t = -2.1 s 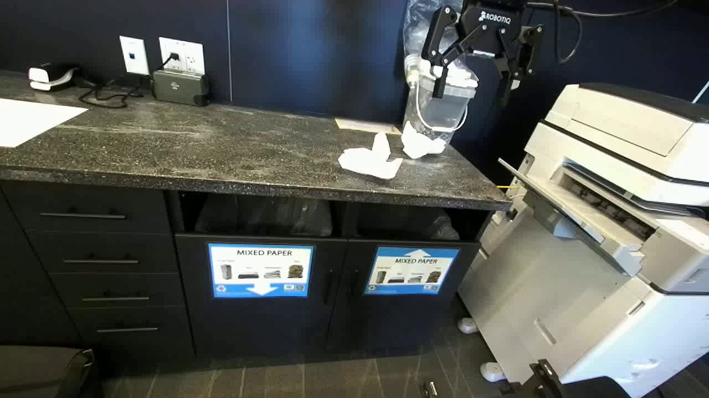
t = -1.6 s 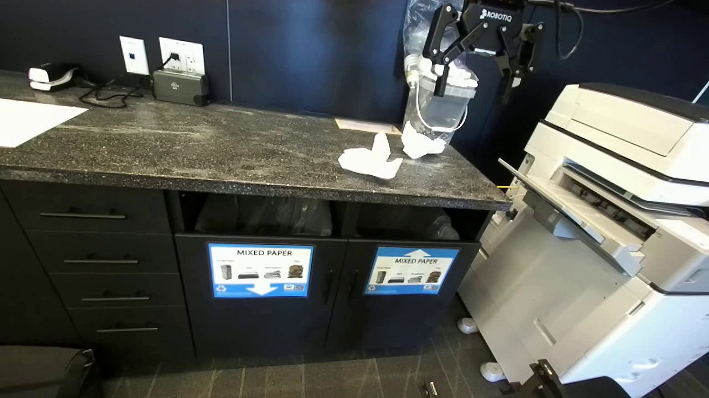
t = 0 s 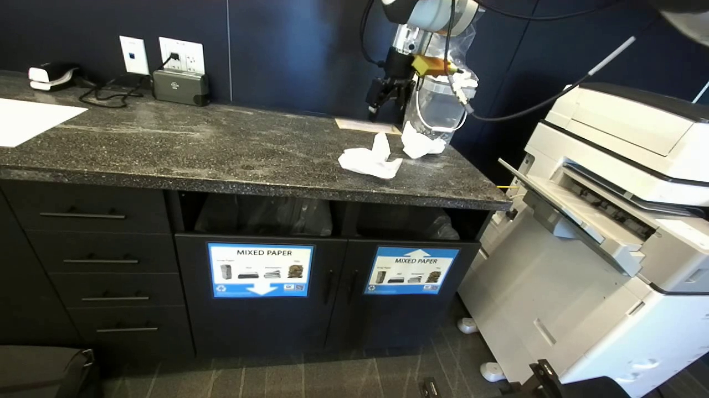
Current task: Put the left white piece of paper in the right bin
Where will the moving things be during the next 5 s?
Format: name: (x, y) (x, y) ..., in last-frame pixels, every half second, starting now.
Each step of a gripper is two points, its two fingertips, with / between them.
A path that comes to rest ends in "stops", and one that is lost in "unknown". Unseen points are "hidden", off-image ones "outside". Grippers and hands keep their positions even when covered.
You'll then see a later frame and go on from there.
crumpled white paper: (371, 160) (373, 159) (370, 159) (366, 159) (362, 159) (364, 160) (368, 160) (371, 163) (377, 165) (379, 169) (383, 178)
gripper: (394, 117)/(374, 121) (386, 139)/(365, 141) (393, 143)/(368, 144) (391, 155)/(365, 156) (391, 163)/(364, 163) (387, 164)/(367, 164) (380, 164)/(375, 164) (383, 168)/(382, 168) (388, 171)/(388, 171) (389, 173)/(388, 173) (394, 182)/(393, 182)

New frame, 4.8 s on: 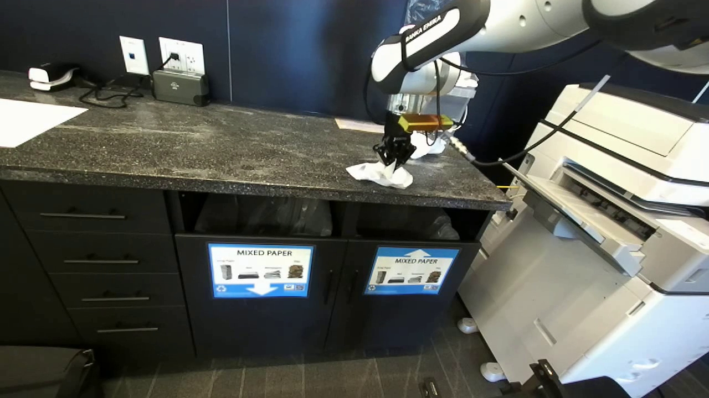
crumpled white paper: (381, 175) (386, 186) (391, 229) (411, 283) (436, 269) (424, 238) (407, 238) (408, 233) (411, 229) (411, 225) (410, 222)
gripper: (392, 178)/(391, 178) (397, 188)/(396, 188) (405, 228)/(404, 229) (419, 291)/(419, 291) (453, 264)/(452, 264) (437, 230)/(436, 230) (419, 238)/(418, 238) (419, 231)/(419, 231) (420, 231)/(419, 231) (418, 224)/(417, 224) (416, 219)/(416, 219)

